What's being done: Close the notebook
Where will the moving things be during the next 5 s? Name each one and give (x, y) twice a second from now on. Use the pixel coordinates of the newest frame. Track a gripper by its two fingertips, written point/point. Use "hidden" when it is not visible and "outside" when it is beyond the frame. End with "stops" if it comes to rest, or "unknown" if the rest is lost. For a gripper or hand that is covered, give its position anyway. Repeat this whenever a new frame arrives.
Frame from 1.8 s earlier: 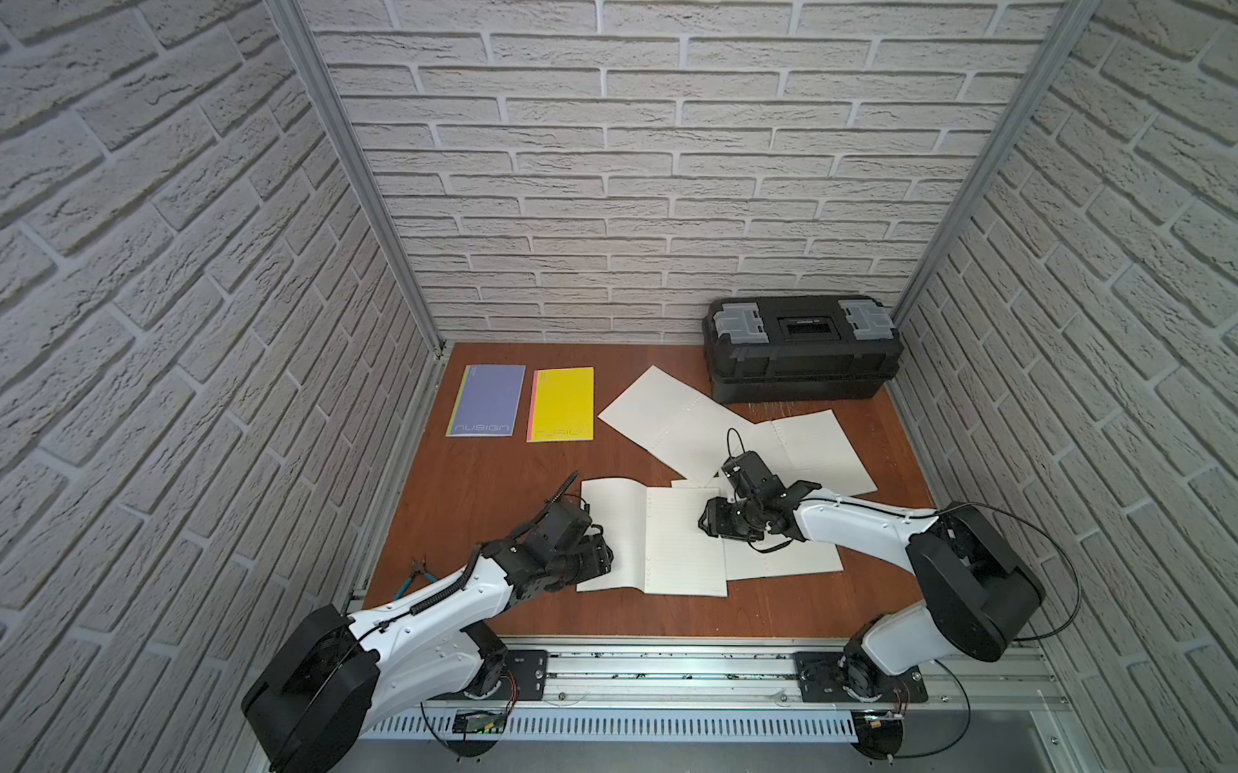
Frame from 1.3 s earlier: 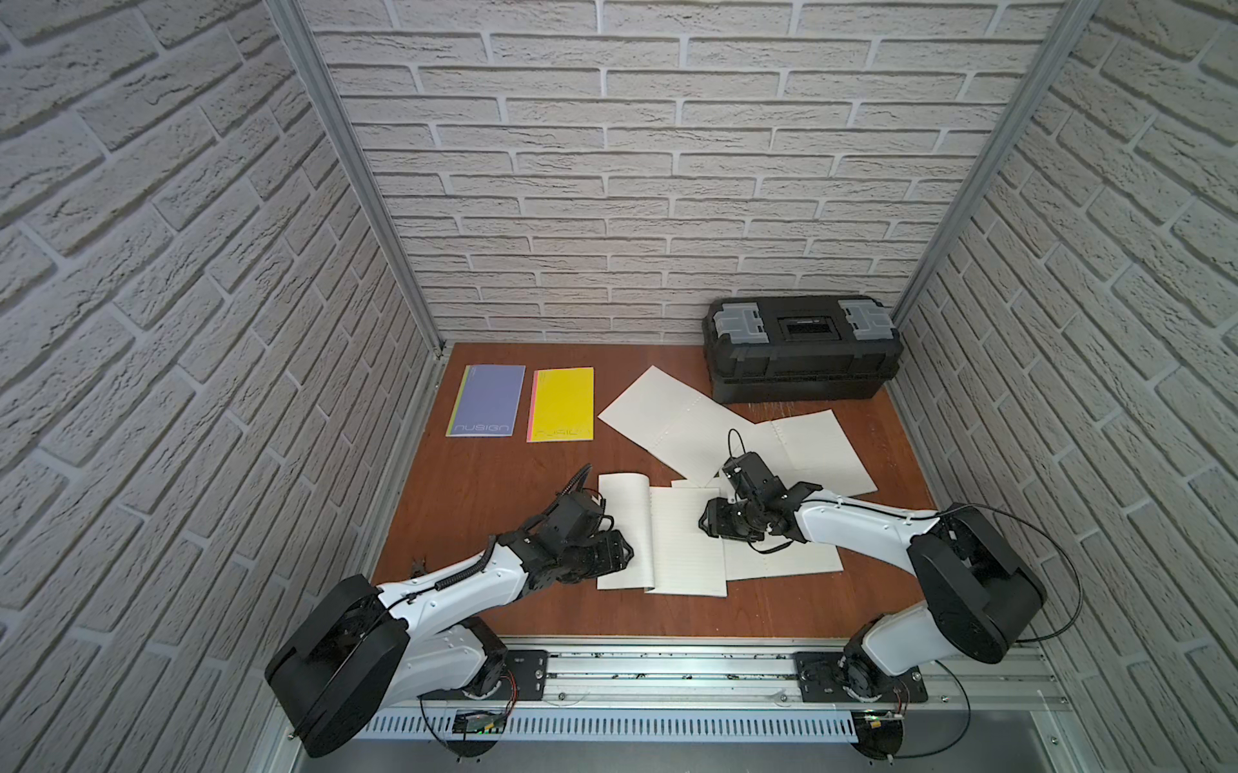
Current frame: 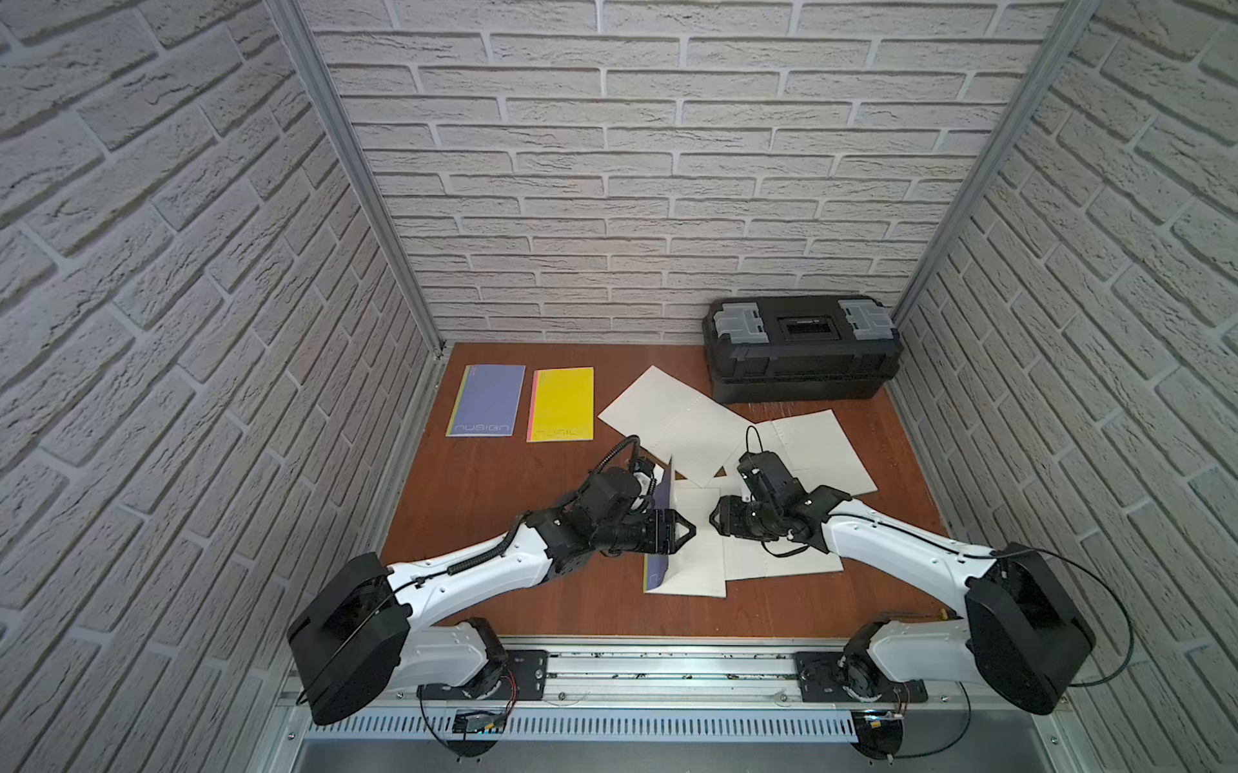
purple notebook: (683, 533) (685, 537) (685, 539) (685, 539) (685, 539) (683, 539) (679, 539) (665, 538) (641, 535) (607, 531) (577, 527)
robot's left gripper: (666, 530)/(693, 531) (694, 529)/(722, 537) (689, 526)/(718, 532) (679, 540)/(705, 544) (685, 540)/(711, 542) (679, 540)/(705, 541) (635, 542)/(662, 542) (612, 547)/(639, 545) (599, 546)/(626, 542) (572, 538)/(599, 530) (550, 546)/(576, 535)
robot's right gripper: (710, 521)/(732, 525) (739, 518)/(765, 522) (736, 527)/(760, 530) (732, 535)/(755, 538) (719, 547)/(737, 550) (715, 552)/(723, 553) (711, 550)/(716, 551) (702, 548)/(707, 549) (676, 548)/(681, 549) (638, 538)/(643, 538) (613, 531)/(618, 531)

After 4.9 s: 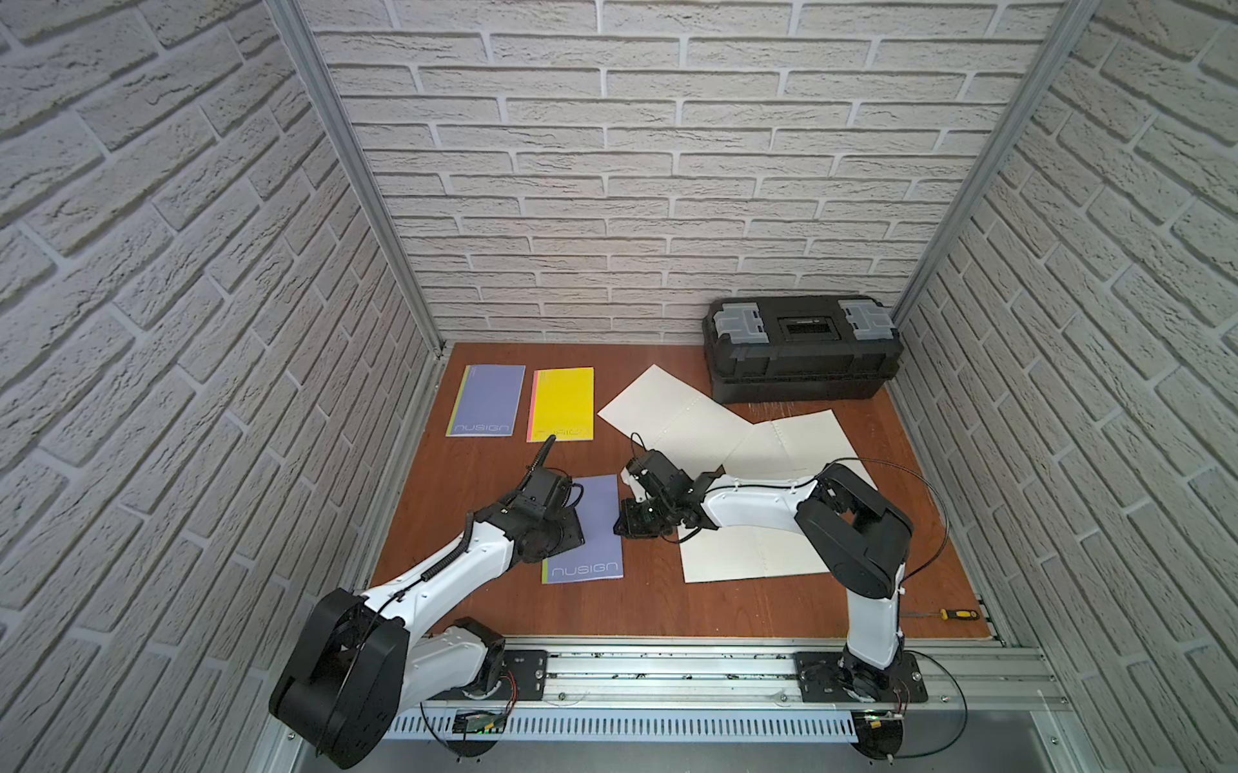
purple notebook: (580, 528) (563, 523) (546, 519) (528, 514) (514, 512) (504, 506) (494, 503) (487, 501) stops
robot's left gripper: (552, 542)/(579, 531) (540, 545)/(567, 531) (517, 537)/(541, 519) (499, 532)/(522, 512) (490, 520)/(512, 500) (487, 507)/(507, 487) (479, 507)/(498, 487) (469, 507)/(486, 485) stops
robot's right gripper: (615, 531)/(620, 531) (603, 528)/(608, 528) (580, 523)/(585, 522) (560, 515)/(565, 514) (544, 515)/(549, 515) (538, 515)/(543, 515) (526, 509)/(532, 509) (516, 507)/(522, 507) (509, 505)/(515, 506) stops

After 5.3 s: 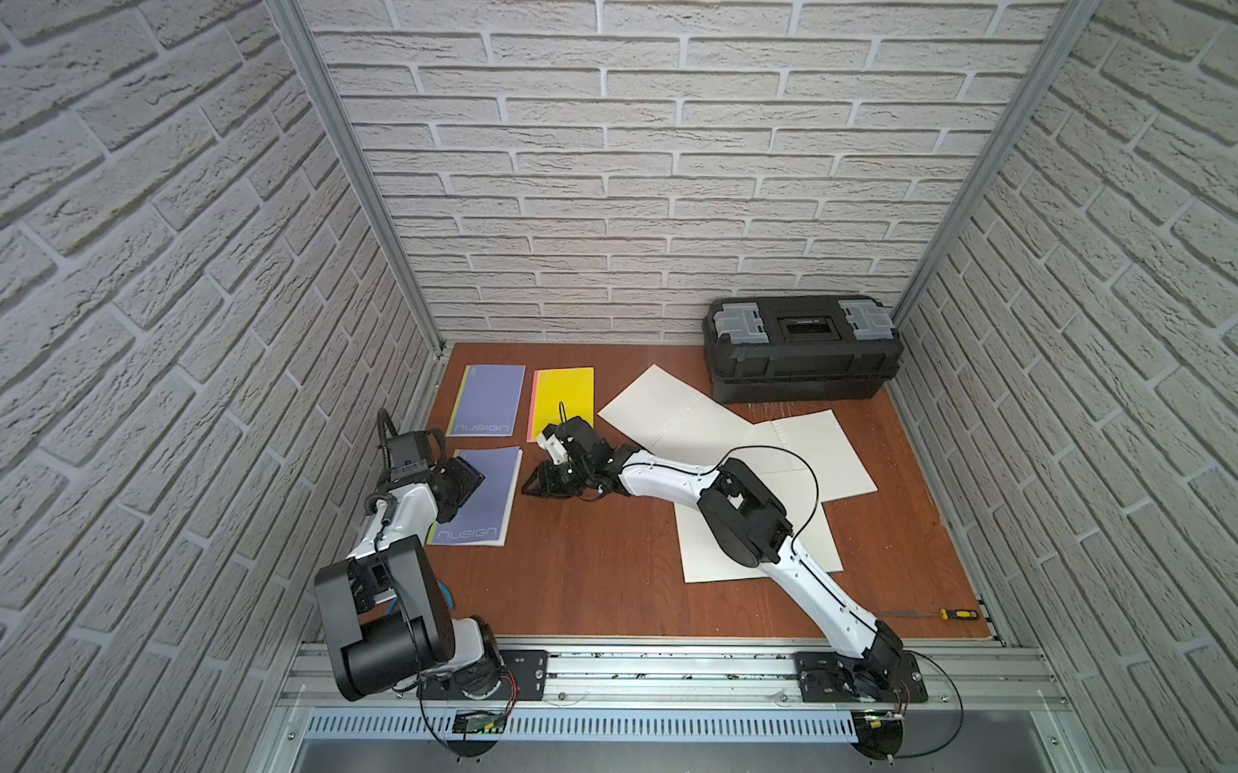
green notebook: (677, 423) (677, 423) (677, 423) (677, 423) (677, 423) (677, 423) (675, 425) (675, 439) (675, 450) stops
robot's left gripper: (460, 498)/(478, 475) (471, 486)/(492, 464) (507, 471)/(533, 453) (560, 480)/(589, 469) (581, 482)/(609, 473) (580, 492)/(609, 483) (580, 492)/(608, 484) (580, 494)/(608, 485) (581, 494)/(609, 485) (587, 501)/(615, 492) (601, 486)/(628, 478)
robot's right gripper: (522, 489)/(531, 490) (545, 469)/(555, 468) (610, 483)/(620, 482) (648, 465)/(664, 464) (673, 448)/(687, 447) (667, 456)/(678, 455) (672, 467)/(682, 466) (692, 477)/(702, 476) (708, 483)/(717, 482) (714, 486)/(723, 486) (717, 478)/(733, 478)

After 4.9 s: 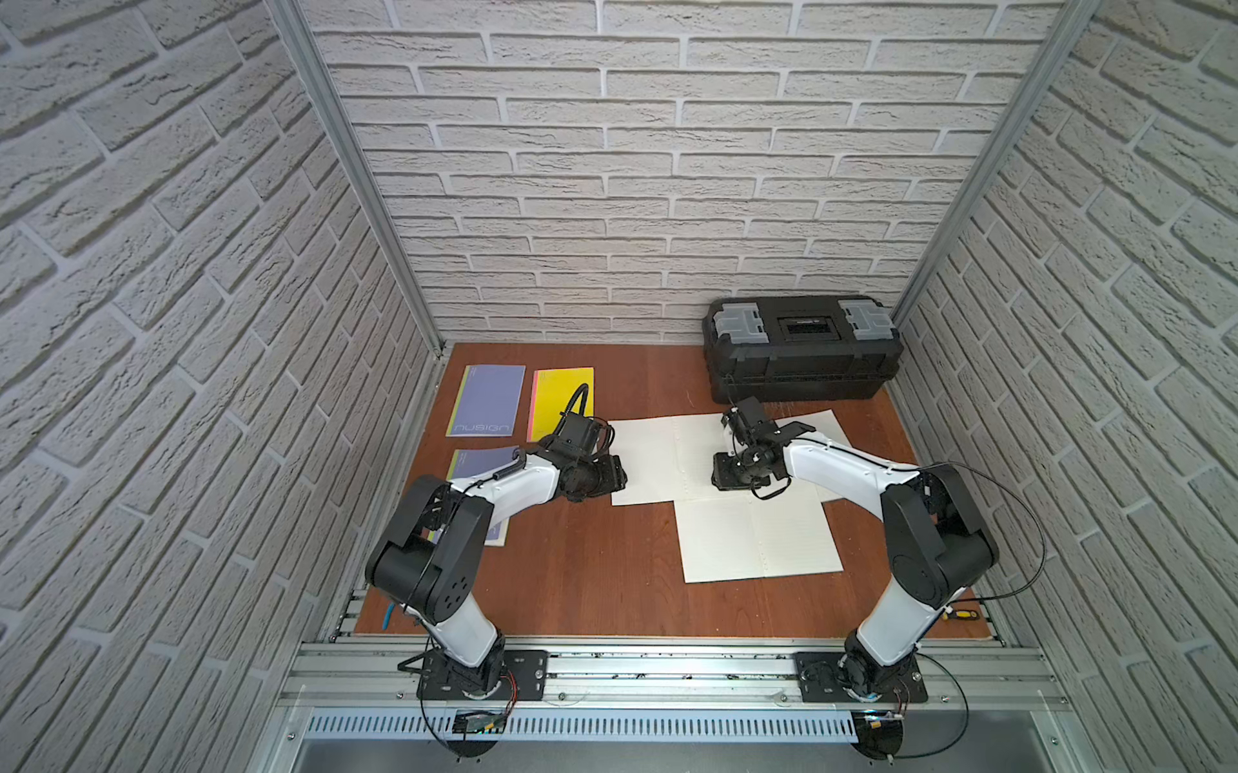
green notebook: (673, 458) (673, 458) (673, 458) (673, 458) (675, 456) (677, 452) (678, 451) (676, 452) (661, 459) (646, 466) (636, 472)
robot's left gripper: (599, 488)/(626, 480) (604, 481)/(631, 474) (607, 479)/(633, 472) (611, 476)/(637, 469) (615, 475)/(638, 467) (622, 465)/(642, 456) (629, 462)/(643, 455) (631, 463)/(632, 463) (616, 461)/(617, 461) (594, 478)/(597, 477) (592, 484)/(605, 480)
robot's right gripper: (714, 481)/(730, 480) (735, 471)/(753, 472) (738, 473)/(754, 475) (738, 474)/(750, 476) (739, 474)/(751, 475) (738, 474)/(749, 476) (736, 474)/(748, 475) (736, 475)/(747, 476) (737, 471)/(748, 473) (725, 477)/(736, 478) (713, 477)/(724, 478)

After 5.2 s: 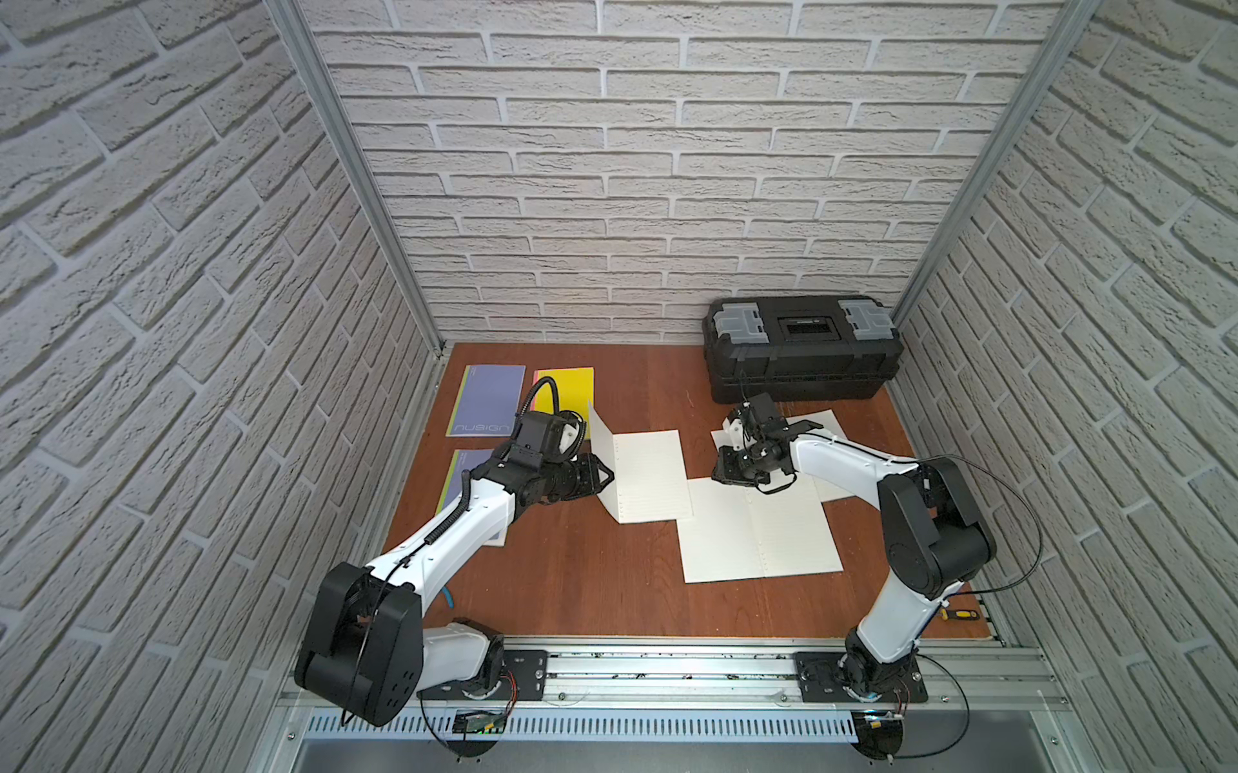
robot's left gripper: (599, 481)/(612, 477) (626, 472)/(640, 469) (649, 460)/(664, 457) (644, 473)/(659, 471) (642, 485)/(656, 483) (634, 485)/(649, 484) (617, 485)/(632, 484) (614, 485)/(630, 484) (604, 490)/(622, 489) (600, 491)/(616, 489) (601, 496)/(614, 495)
robot's right gripper: (712, 476)/(724, 478) (712, 477)/(724, 478) (712, 477)/(724, 478) (708, 477)/(720, 478) (690, 487)/(701, 488) (684, 488)/(695, 490) (680, 489)/(691, 490) (676, 489)/(684, 490) (673, 491)/(680, 492) stops

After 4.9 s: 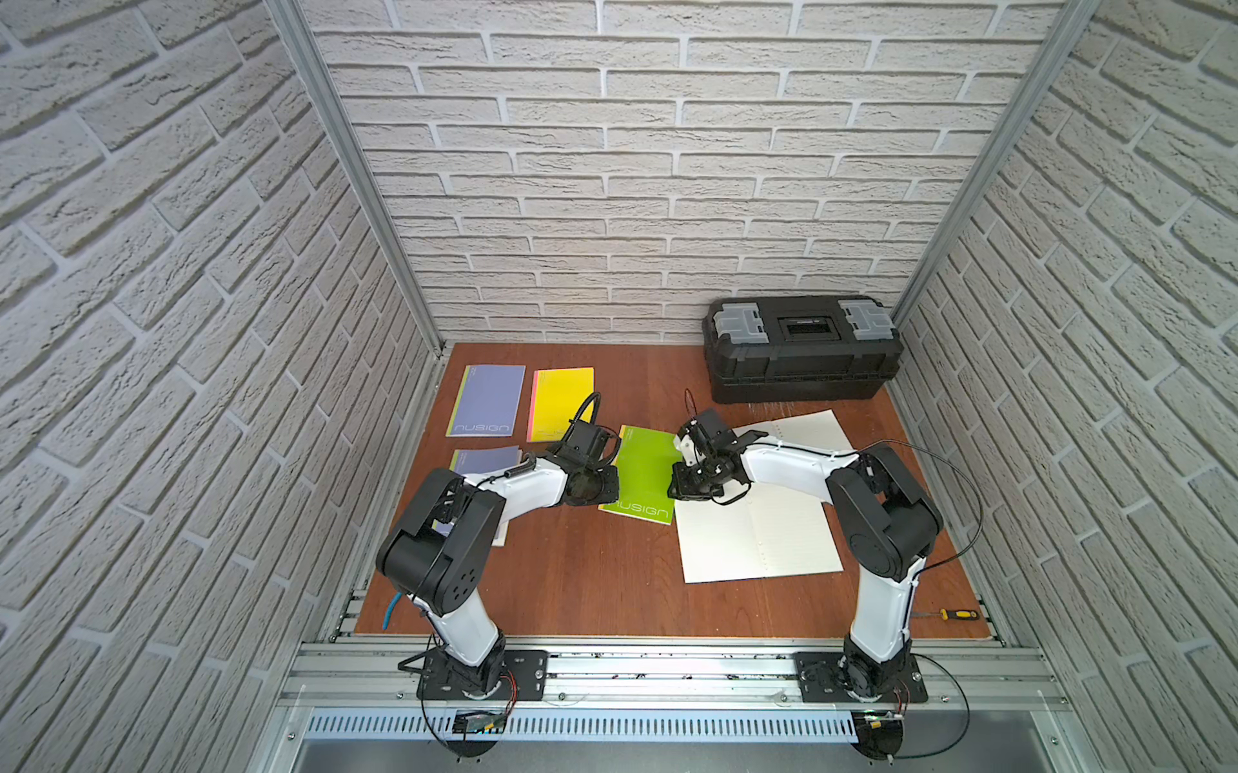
green notebook: (642, 473) (629, 481) (617, 485) (616, 485) (615, 485) (615, 485) (615, 485) (614, 489) (613, 494) (601, 498) (582, 502)
robot's left gripper: (604, 492)/(616, 490) (585, 513)/(599, 511) (565, 523)/(583, 520) (560, 500)/(580, 497) (571, 478)/(589, 477) (580, 470)/(597, 469) (585, 473)/(600, 472) (586, 481)/(601, 480) (579, 503)/(595, 502) (566, 509)/(583, 507) (545, 512)/(563, 508)
robot's right gripper: (669, 494)/(676, 495) (654, 506)/(662, 505) (640, 517)/(647, 516) (636, 514)/(646, 513) (636, 513)/(647, 512) (636, 513)/(647, 512) (636, 513)/(647, 512) (637, 513)/(648, 513) (639, 514)/(649, 513) (627, 517)/(637, 516) (608, 520)/(617, 518)

